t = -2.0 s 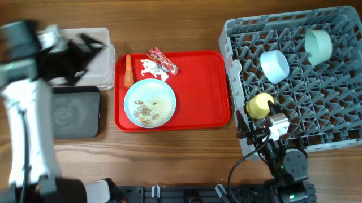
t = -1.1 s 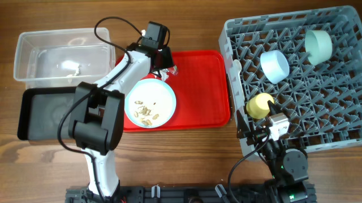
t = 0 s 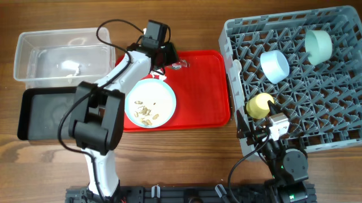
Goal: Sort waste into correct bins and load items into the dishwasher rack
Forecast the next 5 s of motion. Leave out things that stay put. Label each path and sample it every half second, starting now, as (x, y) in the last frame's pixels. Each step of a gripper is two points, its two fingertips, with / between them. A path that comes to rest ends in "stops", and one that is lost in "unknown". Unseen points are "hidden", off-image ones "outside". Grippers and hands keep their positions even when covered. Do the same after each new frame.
red candy wrapper: (171, 62) (171, 63) (170, 65) (146, 67) (118, 69) (89, 71) (84, 72) stops
crumpled white tissue: (154, 69) (154, 69) (154, 69) (154, 69) (154, 69) (154, 69) (153, 68) (135, 61) (86, 53) (93, 60) (93, 60)
robot's left gripper: (166, 60)/(177, 56) (164, 59)/(181, 51) (172, 62)/(173, 62) (158, 50)/(158, 50) (90, 48)/(94, 44) (122, 54)/(138, 46) (142, 70)/(156, 68) (131, 48)/(133, 48) (75, 55)/(91, 44) (112, 59)/(131, 53) (123, 74)/(139, 70)

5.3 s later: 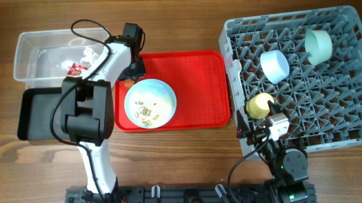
orange carrot: (128, 73) (111, 79) (94, 84) (86, 94) (83, 105) (81, 116) stops
light blue plate: (150, 104) (151, 104) (151, 104) (152, 104) (152, 104) (152, 104) (152, 104) (154, 99) (149, 98) (145, 94) (134, 96)
rice and peanut scraps: (152, 111) (153, 111) (153, 112) (153, 112) (153, 112) (153, 112) (153, 112) (154, 107) (148, 105) (140, 102) (128, 106)
robot's left gripper: (125, 78)/(136, 76) (123, 78)/(129, 77) (101, 72)/(108, 69) (72, 109)/(76, 104) (87, 114)/(96, 99) (159, 95)/(168, 94) (177, 104)/(180, 104) (178, 102)/(178, 102) (172, 104)/(172, 104) (167, 99)/(167, 99) (156, 105)/(156, 105)

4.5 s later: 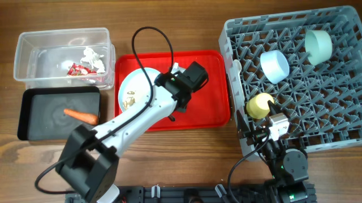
light blue plate: (145, 94) (134, 96) (109, 104) (89, 106) (71, 105) (54, 104) (51, 96) (124, 61) (225, 31) (243, 45) (248, 53)
rice and peanut scraps: (140, 102) (128, 106) (106, 114) (89, 119) (78, 121) (72, 121) (64, 122) stops
robot's left gripper: (167, 99)/(167, 99) (156, 105)/(156, 105) (135, 97)/(136, 97) (110, 92)/(110, 92) (90, 88)/(90, 88) (57, 90)/(57, 90) (44, 88)/(44, 88) (123, 61)/(123, 61) (235, 34)/(235, 34) (243, 36)/(243, 36) (209, 67)/(227, 50)

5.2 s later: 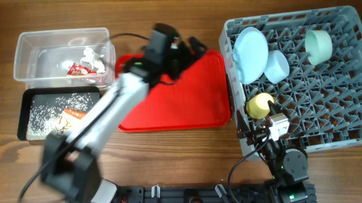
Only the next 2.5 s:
robot's left gripper: (185, 66)/(205, 49) (121, 93)/(153, 88) (95, 97)/(133, 98) (102, 102)/(134, 107) (110, 109)/(138, 114) (110, 109)/(138, 114)

